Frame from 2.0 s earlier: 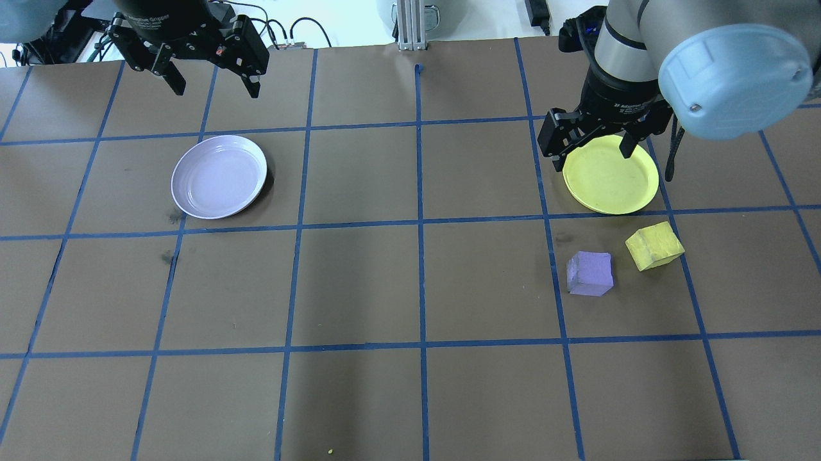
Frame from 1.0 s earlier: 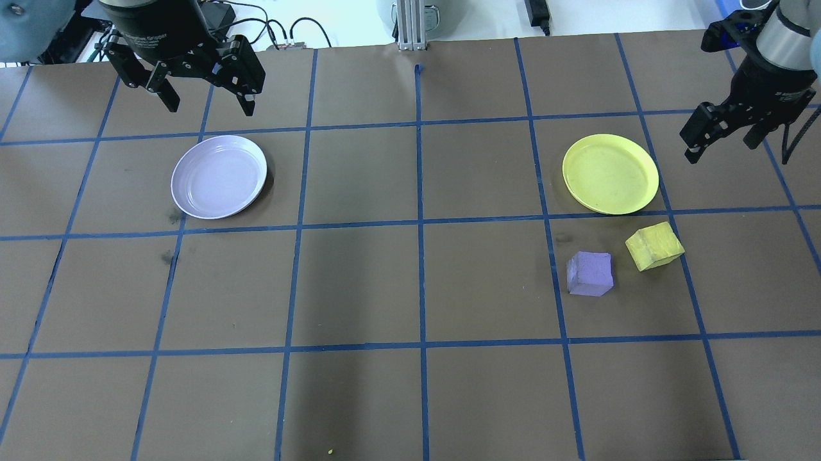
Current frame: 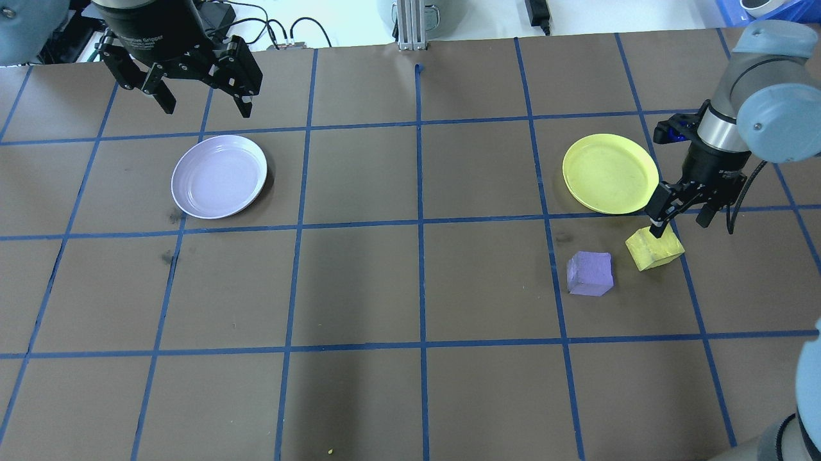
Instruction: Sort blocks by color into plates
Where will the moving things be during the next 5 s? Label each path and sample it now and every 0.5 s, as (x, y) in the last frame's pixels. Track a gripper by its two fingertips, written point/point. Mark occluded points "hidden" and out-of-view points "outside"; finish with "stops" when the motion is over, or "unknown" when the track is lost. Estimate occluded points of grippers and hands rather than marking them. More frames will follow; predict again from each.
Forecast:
yellow block: (654, 246) (654, 246) (655, 244) (652, 202) (626, 165) (611, 161) (599, 168) stops
robot's left gripper: (176, 109)/(247, 113) (197, 120)/(266, 116) (193, 123)/(262, 121) (191, 126)/(260, 122) (183, 127)/(251, 123) (183, 116)/(250, 114) (183, 108)/(250, 106) (183, 107)/(250, 105) (183, 107)/(250, 105) (182, 107)/(249, 105) (172, 106)/(240, 107)
robot's right gripper: (651, 244)/(693, 235) (652, 260)/(667, 257) (656, 254)/(656, 254) (658, 210)/(658, 210) (623, 170)/(624, 170) (597, 166)/(638, 158) (609, 178)/(655, 172) (598, 245)/(651, 252) (580, 255)/(630, 265) (564, 264)/(610, 272) (580, 281)/(580, 281)

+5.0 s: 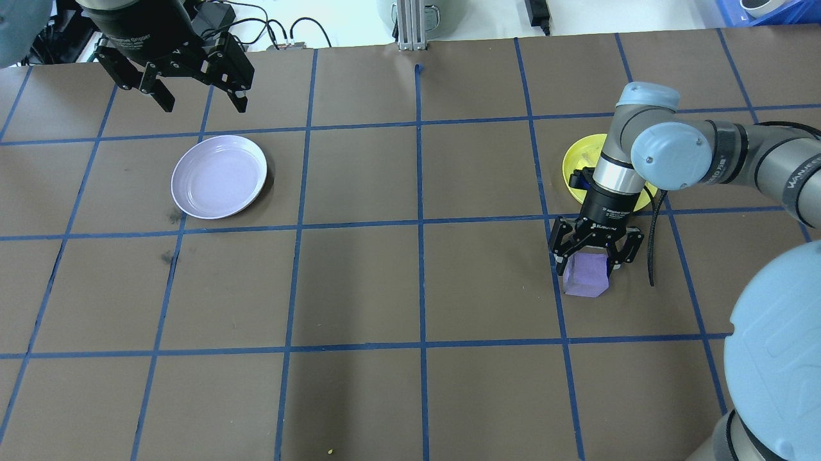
purple block: (586, 274) (582, 272) (527, 223) (418, 220) (367, 257) stops
robot's left gripper: (173, 106)/(240, 107) (172, 105)/(240, 106) (172, 106)/(240, 107) (171, 105)/(239, 107) (170, 105)/(239, 107) (169, 107)/(237, 108) (183, 108)/(250, 110) (269, 129)/(322, 147) (311, 180)/(355, 203) (329, 224)/(369, 245) (341, 240)/(381, 259)
robot's right gripper: (580, 281)/(580, 281) (581, 269)/(581, 269) (529, 230)/(529, 230) (418, 224)/(418, 224) (343, 248)/(389, 265) (337, 241)/(383, 260) (370, 184)/(418, 205) (468, 144)/(521, 155) (551, 135)/(611, 127) (565, 133)/(628, 122) (571, 144)/(635, 133)

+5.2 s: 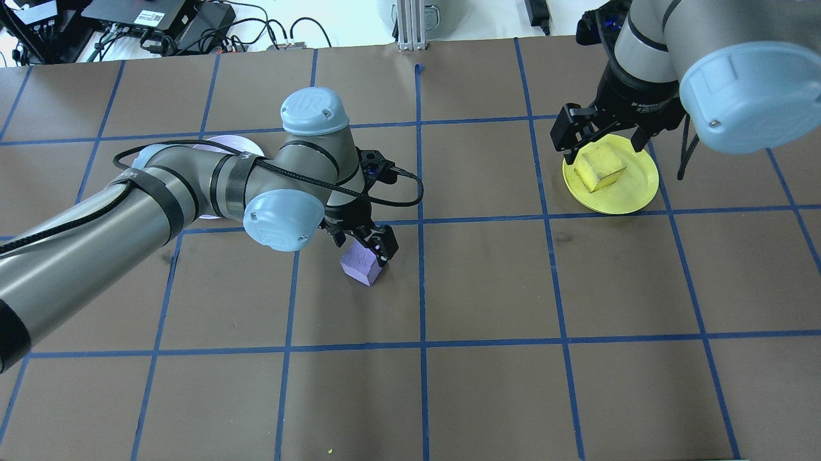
purple block: (363, 260) (363, 260) (362, 261) (355, 259) (304, 209) (241, 178) (212, 173) stops
robot's left gripper: (343, 245)/(382, 264) (353, 254)/(380, 267) (362, 255)/(375, 262) (357, 251)/(367, 256) (310, 204)/(319, 207) (227, 156)/(236, 157) (204, 166)/(220, 166) (194, 164)/(234, 165) (189, 140)/(231, 142) (159, 97)/(213, 100) (171, 104)/(235, 106)
robot's right gripper: (570, 159)/(633, 148) (572, 164)/(635, 152) (572, 166)/(635, 154) (572, 165)/(635, 154) (573, 165)/(635, 154) (572, 165)/(635, 154) (572, 164)/(635, 153) (572, 165)/(635, 153) (572, 165)/(635, 154) (569, 166)/(631, 155) (555, 169)/(615, 159)

